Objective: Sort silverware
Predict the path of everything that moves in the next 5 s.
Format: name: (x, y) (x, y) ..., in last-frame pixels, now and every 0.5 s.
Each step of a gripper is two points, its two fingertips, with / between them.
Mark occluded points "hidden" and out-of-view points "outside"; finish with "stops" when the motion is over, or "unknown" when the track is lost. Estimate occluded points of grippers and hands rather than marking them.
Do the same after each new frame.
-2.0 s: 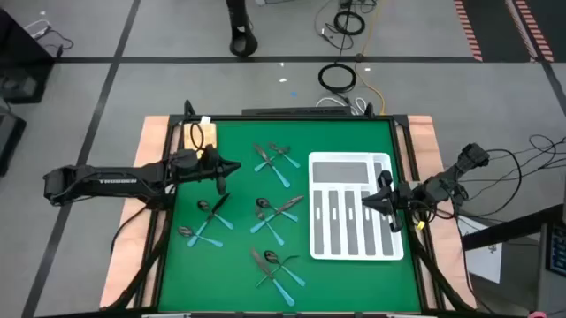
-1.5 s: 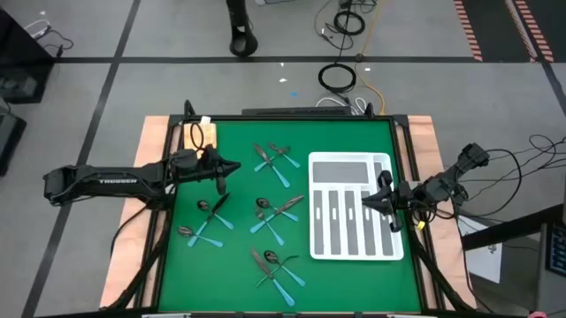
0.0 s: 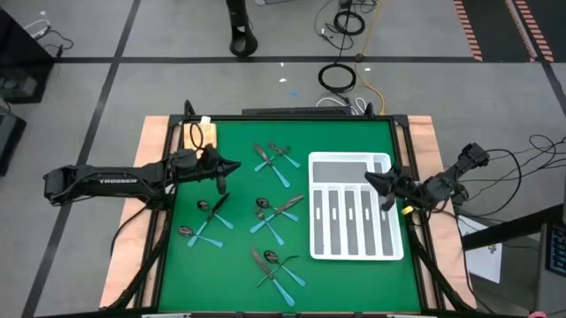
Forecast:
robot's left gripper: (242, 163)/(242, 164) (242, 147)/(242, 148) (223, 141)/(224, 143) (209, 178)/(209, 179) (210, 179)/(210, 181) (210, 174)/(210, 175) stops
robot's right gripper: (365, 175)/(366, 174) (388, 144)/(389, 141) (332, 146)/(342, 133) (298, 231)/(298, 219) (275, 260)/(278, 248) (269, 293)/(274, 282) (272, 271)/(279, 261) (269, 279)/(276, 270) (267, 287)/(273, 277) (275, 286)/(279, 280) (278, 283)/(278, 283)

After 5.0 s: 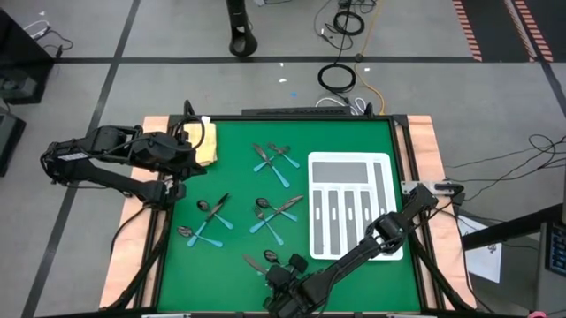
blue-handled knife: (271, 277) (289, 259) (307, 241) (335, 224) (353, 218) (351, 220) stops
robot's left gripper: (207, 172)/(207, 173) (207, 172)/(207, 173) (210, 171)/(210, 172) (210, 171)/(210, 172) (210, 171)/(210, 173) (210, 171)/(210, 173) (210, 171)/(210, 172) (217, 179)/(217, 180) (240, 219)/(240, 220) (286, 185)/(287, 188) (279, 164)/(280, 169)
robot's right gripper: (278, 283)/(278, 283) (267, 270)/(267, 270) (302, 237)/(302, 237) (344, 218)/(344, 218) (355, 221)/(355, 221) (353, 222)/(353, 222) (350, 224)/(352, 224) (337, 220)/(348, 217) (347, 211)/(357, 202) (352, 215)/(362, 206) (360, 229)/(369, 219)

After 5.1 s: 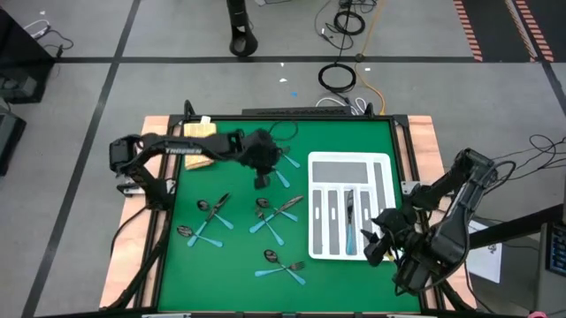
blue-handled knife: (272, 165) (272, 165) (272, 165) (272, 165) (272, 165) (272, 165) (272, 165) (272, 165) (272, 165) (272, 163) (283, 163)
robot's left gripper: (275, 164)/(275, 169) (262, 152)/(261, 156) (262, 156)/(260, 160) (261, 153)/(258, 156) (273, 146)/(270, 150) (270, 144)/(268, 148) (269, 146)/(264, 155) (264, 150)/(259, 159) (266, 153)/(261, 161) (264, 154)/(263, 156) (258, 146)/(258, 146)
robot's right gripper: (362, 230)/(371, 221) (378, 245)/(387, 236) (374, 243)/(384, 234) (370, 237)/(380, 229) (367, 233)/(379, 226) stops

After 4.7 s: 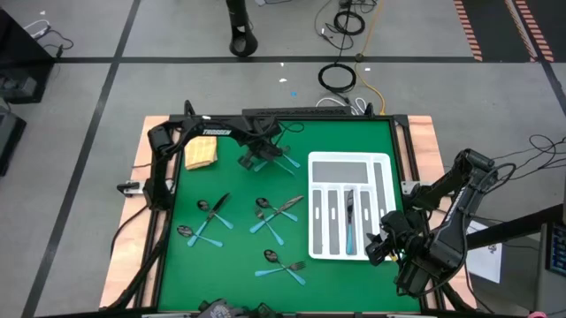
blue-handled knife: (272, 161) (291, 165) (310, 183) (332, 209) (346, 217) (347, 221) (349, 223) (353, 221) (355, 219) (350, 219) (345, 221)
robot's left gripper: (261, 151)/(261, 151) (272, 141)/(272, 142) (313, 171)/(313, 171) (335, 186)/(335, 186) (349, 204)/(349, 204) (353, 206)/(352, 207) (354, 211)/(353, 211) (353, 206)/(352, 207) (348, 206)/(347, 206) (344, 206)/(344, 206) (341, 205)/(341, 205)
robot's right gripper: (368, 233)/(379, 225) (366, 231)/(376, 224) (364, 226)/(374, 217) (369, 216)/(377, 206) stops

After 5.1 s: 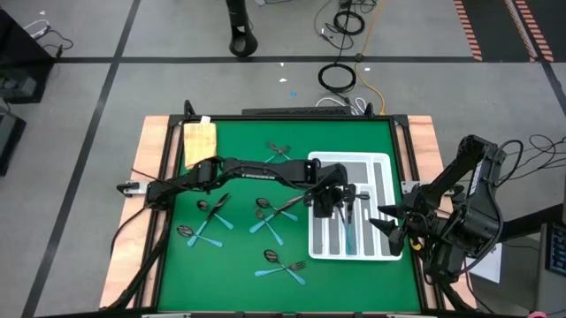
blue-handled knife: (344, 222) (348, 223) (350, 222) (355, 217) (362, 216) (369, 218) stops
robot's left gripper: (342, 206)/(341, 206) (347, 210)/(344, 210) (353, 208)/(348, 210) (356, 204)/(350, 207) (357, 199)/(352, 203) (350, 165)/(348, 172) (307, 112)/(310, 118) (295, 101)/(298, 107) (293, 97)/(296, 103) stops
robot's right gripper: (370, 219)/(377, 209) (370, 220)/(377, 210) (370, 220)/(377, 209) (370, 221)/(377, 210) (370, 220)/(377, 209) (382, 225)/(394, 219) (367, 216)/(380, 215) (359, 216)/(372, 216) (361, 213)/(374, 213) stops

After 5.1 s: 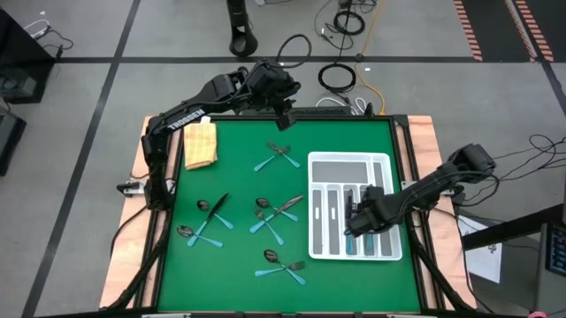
blue-handled knife: (369, 218) (368, 218) (359, 216) (351, 214) stops
robot's left gripper: (291, 94)/(294, 100) (290, 91)/(293, 98) (286, 83)/(289, 90) (279, 80)/(282, 86) (279, 96)/(281, 102) (254, 123)/(256, 128) (245, 169)/(247, 175) (207, 190)/(213, 193) (206, 212)/(211, 215) (210, 217)/(215, 222) (206, 219)/(210, 223)
robot's right gripper: (363, 213)/(371, 214) (363, 217)/(364, 217) (361, 211)/(362, 211) (348, 209)/(349, 209) (340, 205)/(351, 204) (356, 182)/(368, 180) (358, 191)/(369, 187) (359, 196)/(370, 190) stops

